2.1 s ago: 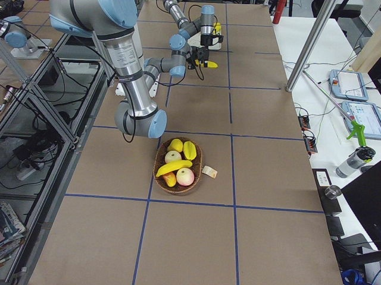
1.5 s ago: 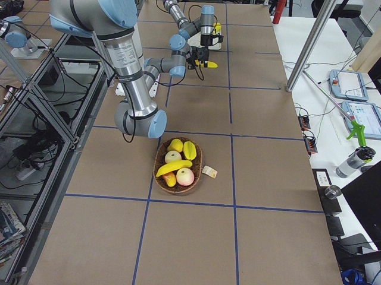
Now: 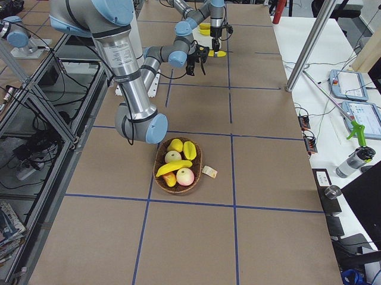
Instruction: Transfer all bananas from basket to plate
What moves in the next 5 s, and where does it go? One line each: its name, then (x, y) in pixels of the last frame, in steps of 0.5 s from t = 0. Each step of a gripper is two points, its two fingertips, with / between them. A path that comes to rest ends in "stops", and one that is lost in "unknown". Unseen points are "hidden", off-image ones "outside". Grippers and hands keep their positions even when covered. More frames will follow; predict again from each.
yellow banana: (215, 53) (214, 46) (212, 39) (210, 32) (210, 33) (210, 35) stops
robot's left gripper: (214, 56)/(215, 58) (213, 40)/(214, 42) (214, 29)/(216, 31) (213, 32)/(215, 34) (212, 33)/(215, 36) (211, 28)/(216, 31) stops
robot's right gripper: (198, 63)/(193, 75) (197, 70)/(193, 81) (200, 76)/(195, 87) (200, 76)/(195, 87) (201, 76)/(195, 87) (197, 84)/(193, 94) (184, 104)/(182, 116) (179, 124)/(180, 137) (177, 144)/(183, 158) (172, 155)/(179, 170) (166, 159)/(173, 172)

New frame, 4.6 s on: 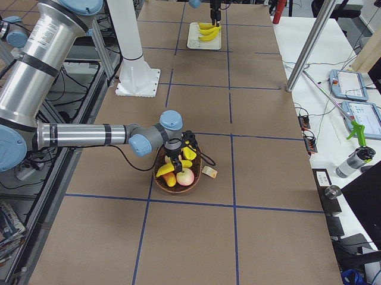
yellow banana: (173, 167) (173, 167) (181, 158) (191, 149) (200, 139) (208, 118) (213, 94) (211, 83) (209, 72) (207, 64) (207, 64)
robot's left gripper: (213, 27)/(217, 28) (213, 27)/(217, 28) (213, 27)/(217, 29) (213, 28)/(216, 30) (212, 30)/(216, 31) (212, 34)/(215, 35) (210, 42)/(212, 43) (211, 47)/(213, 48) (212, 52)/(216, 52) (209, 61)/(213, 60) (207, 65)/(211, 64)
robot's right gripper: (170, 157)/(177, 171) (165, 160)/(171, 172) (165, 165)/(168, 172) (173, 162)/(175, 169) (188, 142)/(190, 149) (198, 115)/(198, 122) (202, 90)/(202, 97) (201, 73)/(202, 80) (198, 66)/(198, 72) (196, 60)/(196, 66) (195, 60)/(195, 66)

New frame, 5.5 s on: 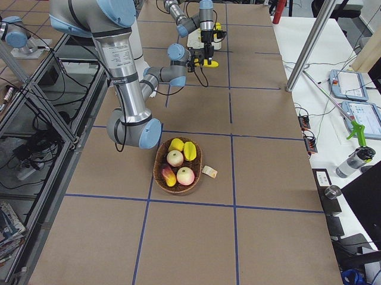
yellow banana: (207, 64) (207, 63) (208, 63) (210, 55) (212, 47) (213, 40) (211, 36) (211, 37) (211, 38) stops
robot's left gripper: (207, 66)/(210, 66) (208, 65)/(210, 65) (209, 65)/(211, 65) (210, 61)/(212, 63) (211, 46)/(213, 49) (215, 38)/(217, 41) (216, 34)/(219, 36) (214, 35)/(218, 36) (213, 36)/(219, 38) (213, 31)/(221, 34) (219, 17)/(224, 21)
robot's right gripper: (195, 59)/(195, 66) (197, 55)/(197, 69) (201, 59)/(200, 73) (208, 65)/(206, 80) (207, 76)/(205, 90) (203, 90)/(203, 102) (201, 102)/(202, 114) (201, 102)/(203, 115) (200, 101)/(202, 114) (200, 103)/(202, 116) (201, 115)/(204, 129)

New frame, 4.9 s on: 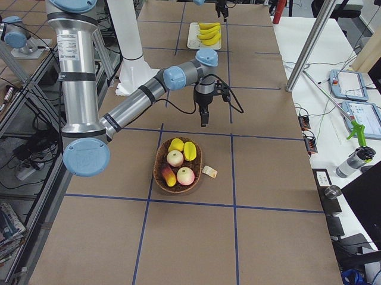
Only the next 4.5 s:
robot's left gripper: (218, 19)/(224, 23) (220, 4)/(221, 10) outside outside outside stops
robot's right gripper: (201, 112)/(203, 126) (200, 130)/(204, 146) (193, 155)/(199, 174) (179, 179)/(183, 201) (178, 183)/(180, 205) (179, 189)/(180, 210) (180, 187)/(179, 208) (184, 180)/(183, 201) stops

